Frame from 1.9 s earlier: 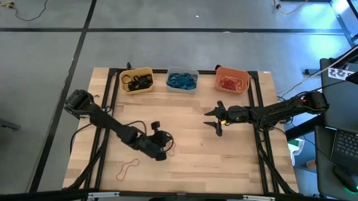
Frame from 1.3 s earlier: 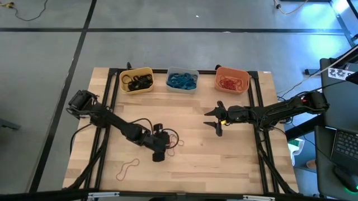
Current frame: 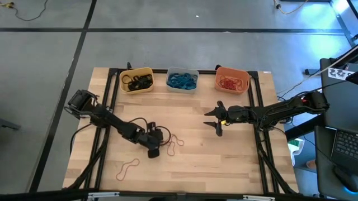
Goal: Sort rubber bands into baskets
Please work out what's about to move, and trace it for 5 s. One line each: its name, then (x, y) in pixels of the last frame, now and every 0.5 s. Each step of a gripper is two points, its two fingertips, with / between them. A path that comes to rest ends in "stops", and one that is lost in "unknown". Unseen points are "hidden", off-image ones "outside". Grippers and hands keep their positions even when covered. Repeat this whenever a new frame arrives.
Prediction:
red rubber band: (170, 146) (171, 145) (176, 141) (185, 133) (189, 130) (190, 132) (189, 130) (187, 131) (185, 130) (190, 123) hidden
robot's left gripper: (162, 139)/(163, 142) (167, 141)/(167, 141) (178, 137)/(178, 137) (187, 127)/(187, 127) (189, 124)/(189, 124) (189, 124)/(189, 124) (189, 123)/(189, 124) (189, 125)/(189, 125) (187, 124)/(187, 125) (179, 124)/(179, 129) (173, 128)/(174, 132)
robot's right gripper: (204, 122)/(204, 115) (204, 122)/(204, 115) (203, 123)/(204, 115) (197, 127)/(197, 120) (191, 131)/(190, 124) (190, 130)/(189, 122) (184, 133)/(184, 125) (184, 131)/(183, 129) (184, 130)/(184, 130) (189, 122)/(189, 121) (205, 97)/(205, 96)

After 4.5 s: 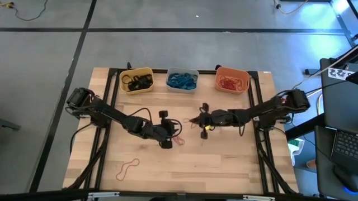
red rubber band: (190, 123) hidden hidden hidden hidden (230, 83) stops
robot's right gripper: (189, 122)/(189, 121) (205, 97)/(205, 96) (222, 76)/(223, 76) (228, 78)/(229, 78) (218, 87)/(222, 84) (202, 108)/(204, 103) (192, 130)/(191, 124) (179, 141)/(179, 134) (179, 142)/(179, 135) (180, 140)/(180, 137) (181, 137)/(181, 137)

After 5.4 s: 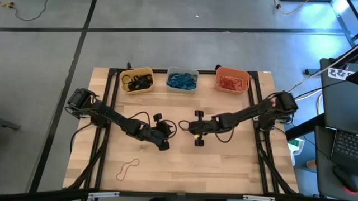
red rubber band: (189, 132) hidden hidden hidden (229, 83) hidden (229, 83) stops
robot's left gripper: (173, 127)/(174, 131) (173, 127)/(174, 131) (173, 127)/(174, 131) (173, 127)/(174, 131) (173, 127)/(174, 131) (173, 127)/(174, 131) (172, 134)/(172, 139) (145, 158)/(145, 162) (131, 164)/(131, 168) (130, 161)/(131, 166) (130, 164)/(130, 164)
robot's right gripper: (188, 129)/(188, 129) (201, 115)/(201, 115) (217, 92)/(217, 92) (231, 72)/(231, 72) (233, 72)/(234, 72) (216, 89)/(220, 84) (193, 120)/(193, 113) (191, 137)/(190, 130) stops

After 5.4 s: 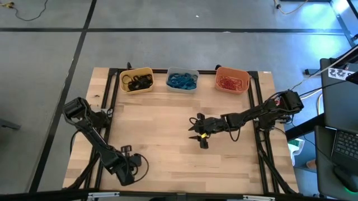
red rubber band: hidden hidden hidden hidden (179, 140) (178, 141) (178, 141) (179, 140) (190, 126) (209, 97) (221, 88)
robot's left gripper: (133, 165)/(133, 165) (144, 163)/(144, 163) (163, 147)/(163, 147) (174, 140)/(174, 140) (178, 137)/(178, 137) (178, 138)/(178, 138) (176, 141)/(176, 141) (175, 139)/(175, 143) (168, 140)/(168, 143) stops
robot's right gripper: (189, 138)/(189, 131) (188, 139)/(187, 131) (185, 141)/(183, 129) (183, 144)/(180, 132) (178, 146)/(175, 135) (177, 141)/(176, 140) (177, 141)/(177, 141) (177, 142)/(177, 141) (188, 123)/(188, 123) (211, 87)/(211, 87) (228, 71)/(228, 70)

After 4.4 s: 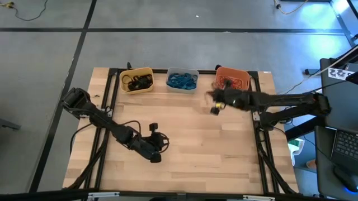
red rubber band: (207, 98) (218, 90) (228, 83) (229, 84) hidden hidden (229, 84) stops
robot's left gripper: (169, 139)/(169, 143) (169, 139)/(169, 142) (169, 139)/(169, 142) (169, 139)/(169, 142) (174, 134)/(174, 136) (168, 121)/(168, 121) (156, 115)/(156, 115) (149, 114)/(149, 114) (145, 112)/(145, 112) (143, 113)/(143, 113) (141, 111)/(141, 112)
robot's right gripper: (206, 94)/(206, 94) (225, 72)/(225, 72) (229, 76)/(231, 74) (231, 81)/(236, 77) (215, 90)/(218, 85) (209, 101)/(209, 99) (214, 102)/(214, 101) (222, 107)/(222, 107) stops

